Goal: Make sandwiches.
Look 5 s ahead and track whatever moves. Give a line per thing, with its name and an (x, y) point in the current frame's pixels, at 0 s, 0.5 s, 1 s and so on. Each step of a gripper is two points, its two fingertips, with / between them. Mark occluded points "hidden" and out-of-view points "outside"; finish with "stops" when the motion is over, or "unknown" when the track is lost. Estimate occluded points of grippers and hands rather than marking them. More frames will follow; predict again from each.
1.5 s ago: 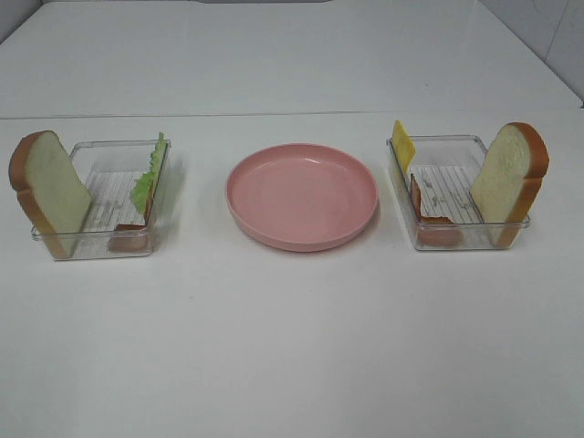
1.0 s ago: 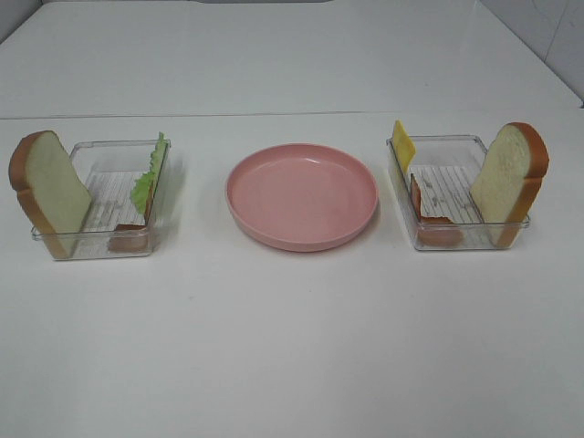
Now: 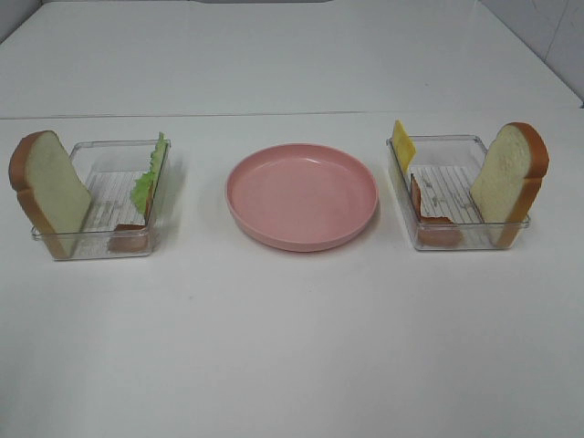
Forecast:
slice of bread: (50, 193) (50, 193) (50, 193) (50, 193) (50, 193) (48, 187) (55, 102) (152, 59) (289, 110) (309, 166) (314, 176)
left gripper: outside outside (0, 122)/(22, 110) (0, 157)/(72, 146) (7, 182)/(74, 171) (35, 169)/(51, 167) (38, 77)/(53, 75) (136, 30)/(150, 26) (274, 95)/(286, 87) (293, 153)/(305, 142) (296, 166)/(308, 155)

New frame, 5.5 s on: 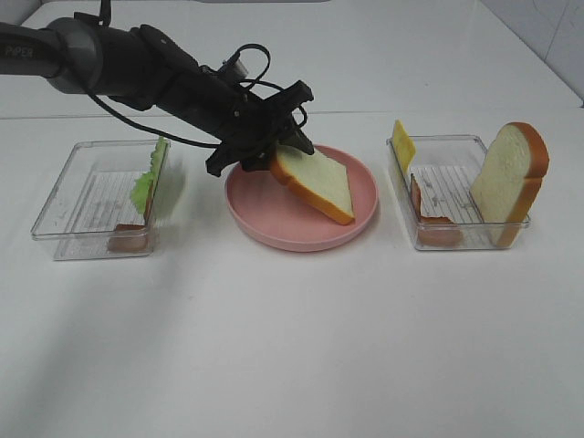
slice of bread: (312, 183) (307, 179) (296, 189) stops
green lettuce leaf: (149, 177) (149, 177) (149, 177) (149, 177) (149, 177) (149, 177) (149, 177) (149, 177) (149, 177) (148, 177) (145, 159)
left gripper: (284, 171)/(313, 153) (269, 167)/(333, 131) (243, 141)/(317, 126) (219, 98)/(296, 98) (164, 28)/(248, 27) (114, 43)/(198, 40) (114, 111)/(194, 111) (122, 150)/(197, 153) (125, 168)/(190, 171) (138, 166)/(170, 167) (149, 146)/(155, 147)

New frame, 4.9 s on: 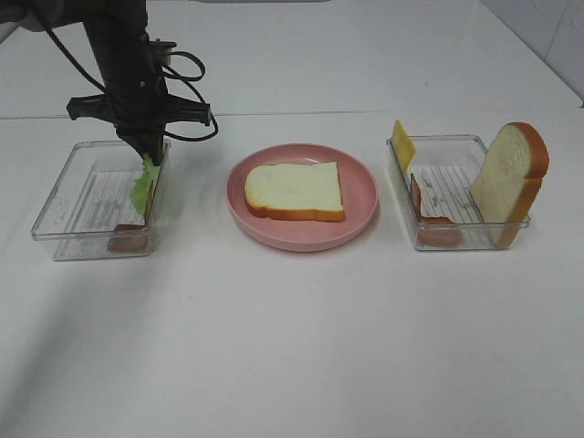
green lettuce leaf: (147, 178) (140, 108) (222, 74) (337, 131) (338, 176) (325, 180) (311, 184) (299, 187) stops
left gripper: (152, 164)/(159, 165) (139, 97)/(145, 98) (221, 57)/(227, 57) (336, 111)/(343, 109) (333, 162)/(340, 160) (308, 152)/(334, 143) (283, 142)/(329, 127) (258, 129)/(322, 108) (229, 75)/(302, 60) (170, 73)/(252, 70) (116, 102)/(206, 109)

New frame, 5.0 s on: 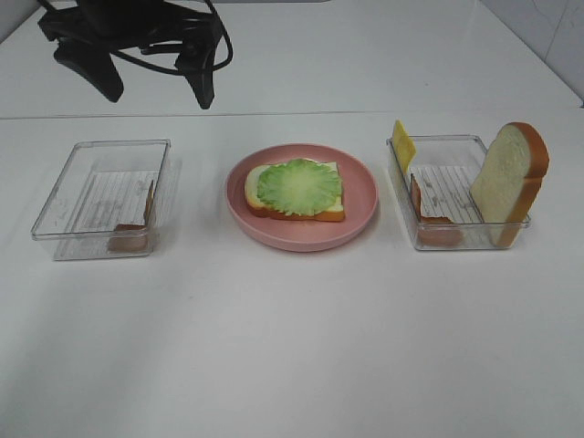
bacon strip: (136, 225) (136, 225) (136, 225) (136, 225) (136, 225) (136, 225) (136, 225) (136, 221) (156, 172) (210, 96) (302, 85)
left gripper: (116, 102)/(206, 109) (86, 165)/(178, 180) (79, 164)/(173, 176) (97, 188)/(186, 199) (112, 206)/(195, 216) (117, 215)/(190, 224) (139, 217)/(162, 219) (145, 206)/(153, 207) (158, 154)/(165, 154) (210, 70)/(216, 68) (293, 60)/(299, 56)

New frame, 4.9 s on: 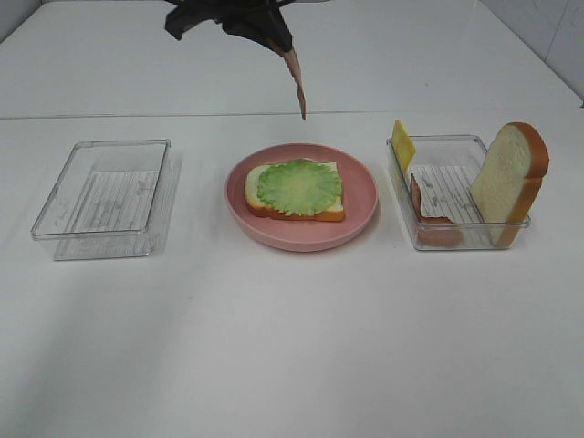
bacon strip: (296, 78) (346, 126) (343, 160) (330, 182) (313, 185) (307, 189) stops
left gripper: (286, 54)/(292, 50) (342, 99)/(348, 96) (333, 138)/(339, 135) (310, 169)/(317, 166) (273, 181)/(295, 175) (237, 168)/(291, 159) (202, 107)/(277, 104) (155, 71)/(241, 74) (36, 77)/(63, 72) outside outside

